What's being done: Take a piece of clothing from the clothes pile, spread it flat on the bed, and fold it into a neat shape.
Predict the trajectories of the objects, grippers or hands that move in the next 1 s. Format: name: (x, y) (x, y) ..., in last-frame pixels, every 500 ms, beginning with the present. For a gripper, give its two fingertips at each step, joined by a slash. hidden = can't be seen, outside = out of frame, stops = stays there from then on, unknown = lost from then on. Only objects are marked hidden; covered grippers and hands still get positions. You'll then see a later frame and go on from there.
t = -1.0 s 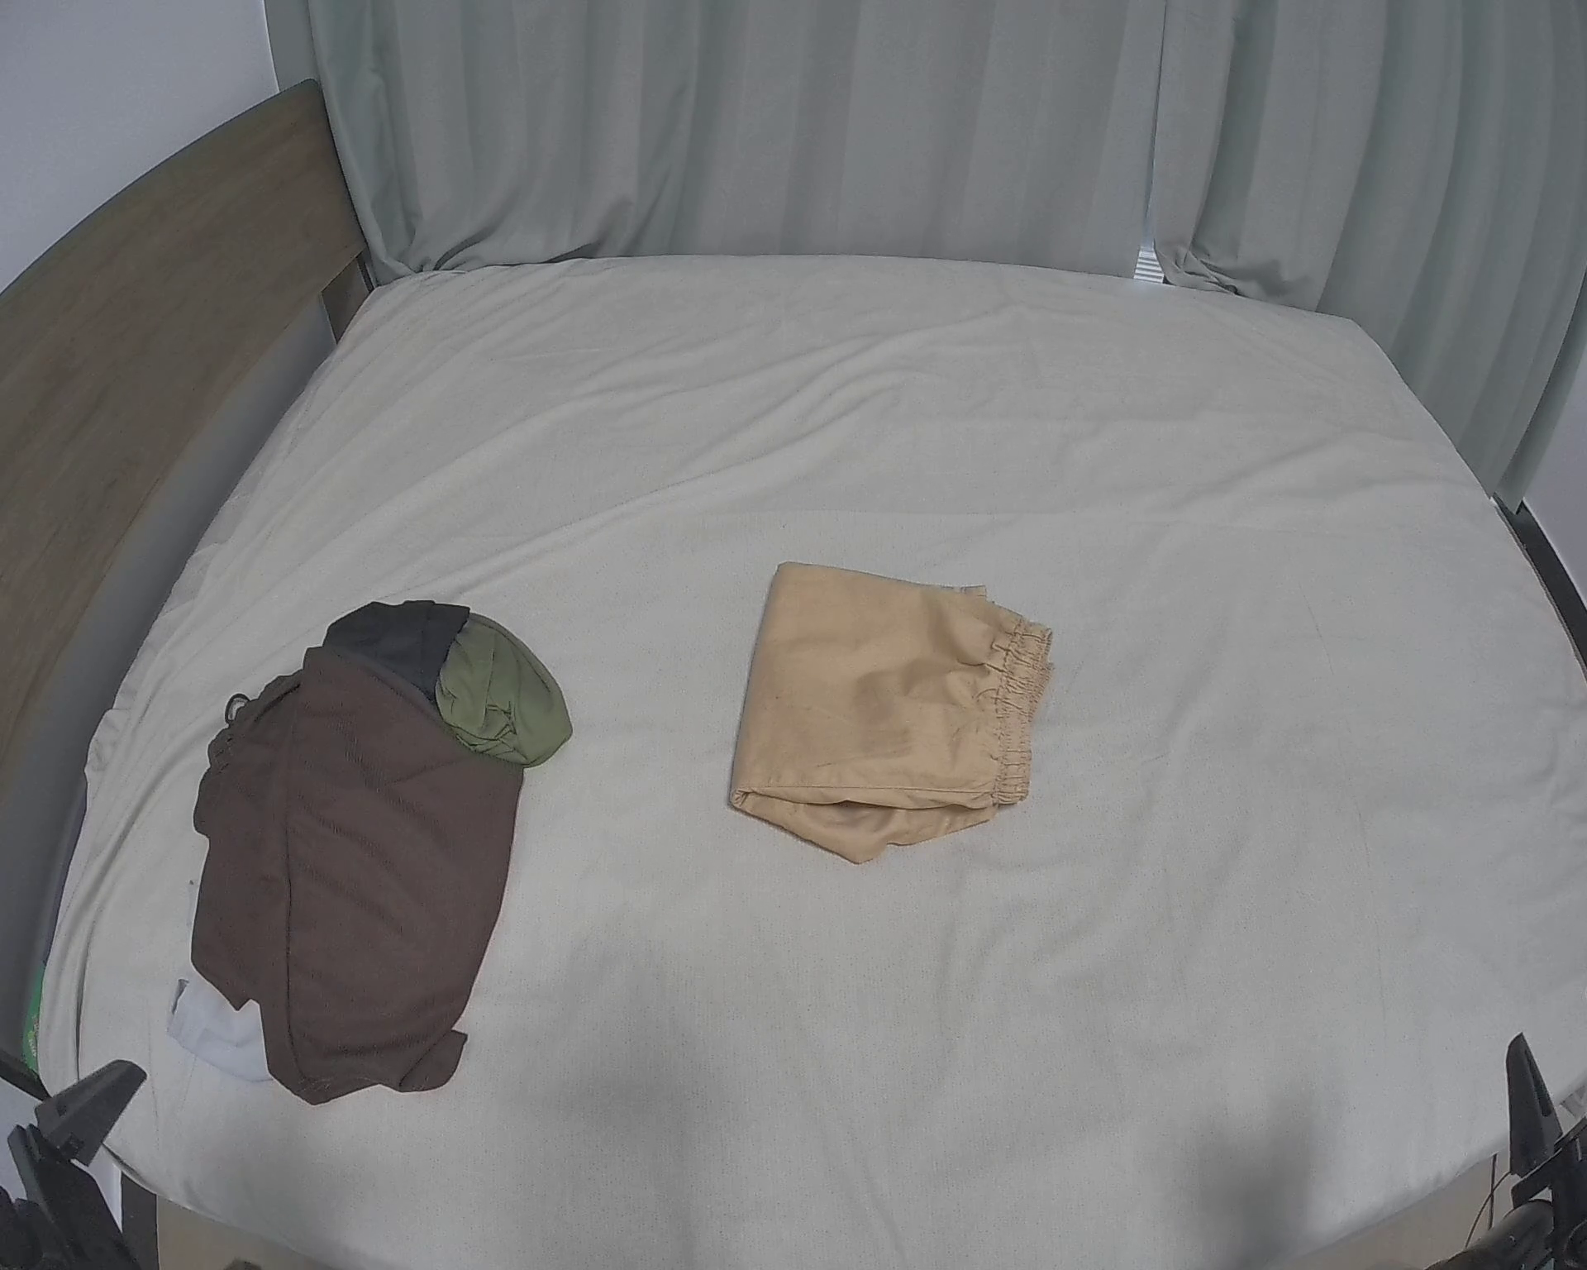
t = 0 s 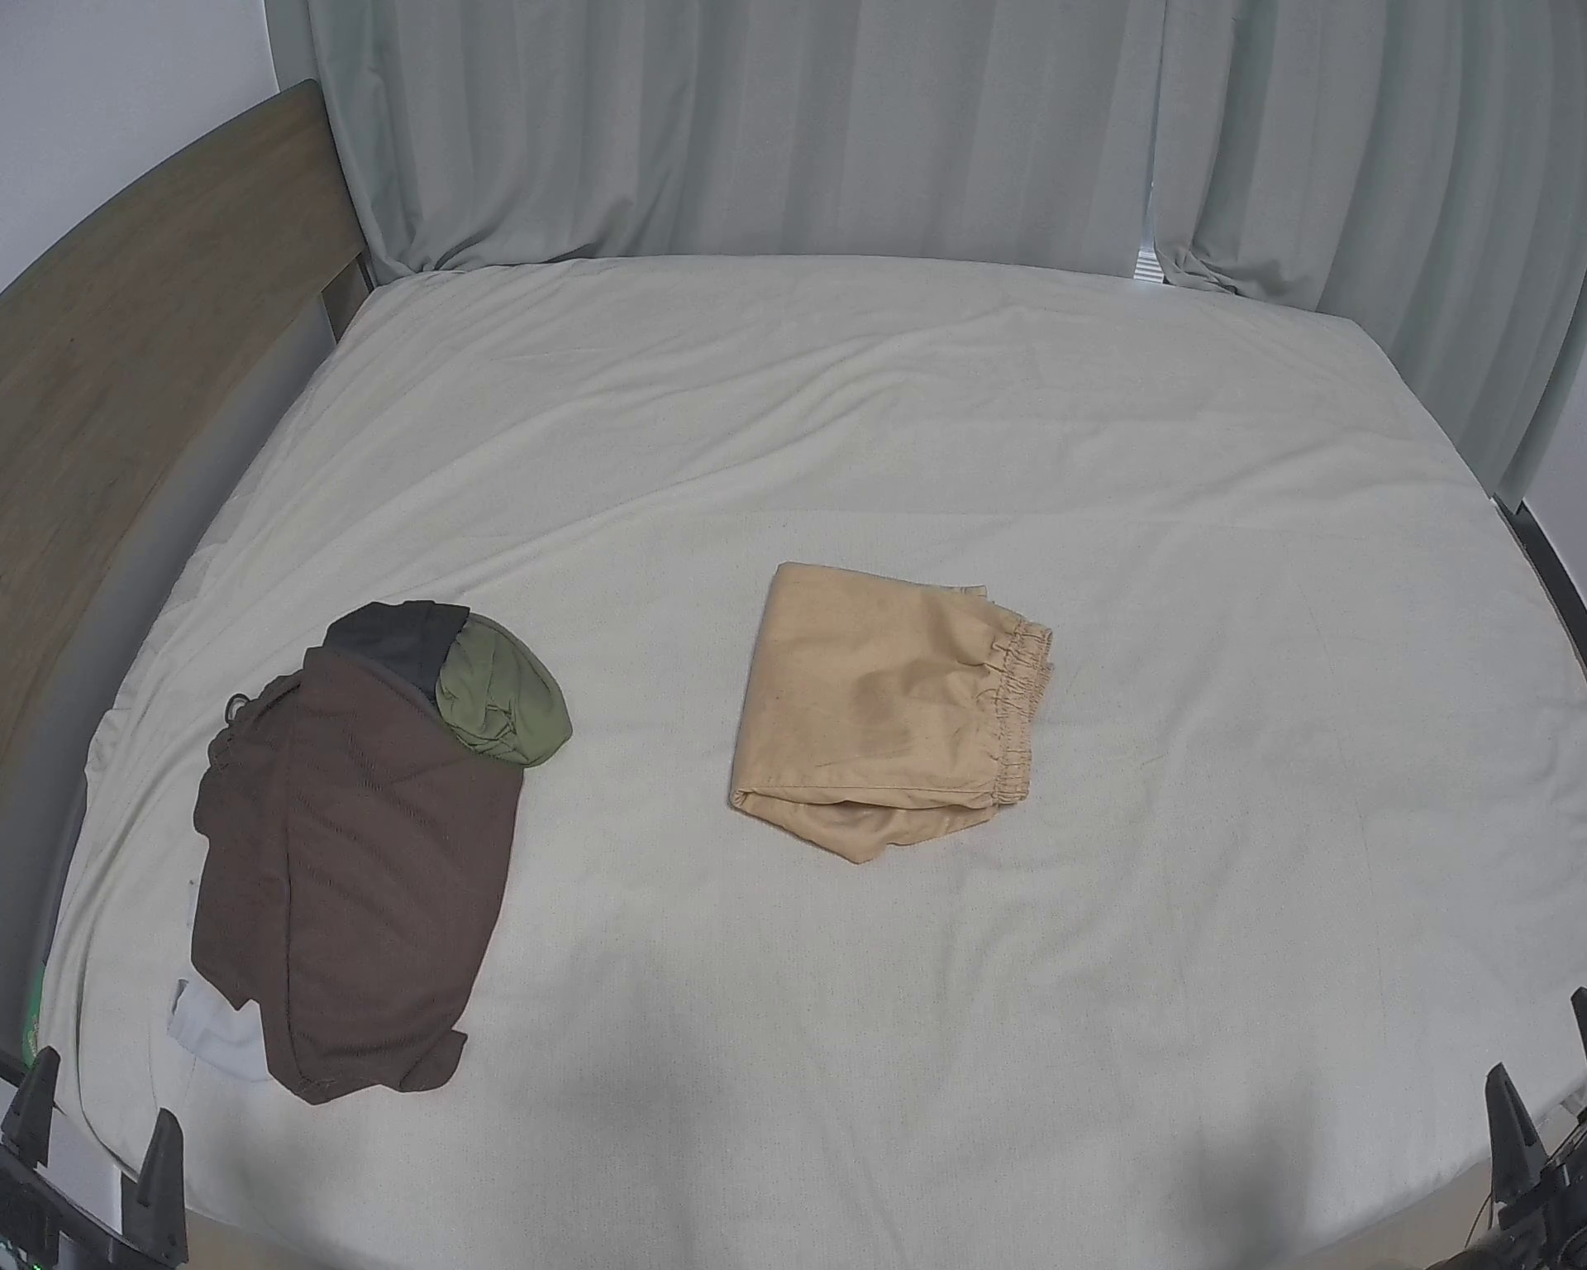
robot's right gripper: (1504, 1058)/(1581, 987) (1482, 1075)/(1565, 1016) (1493, 1064)/(1575, 1003)

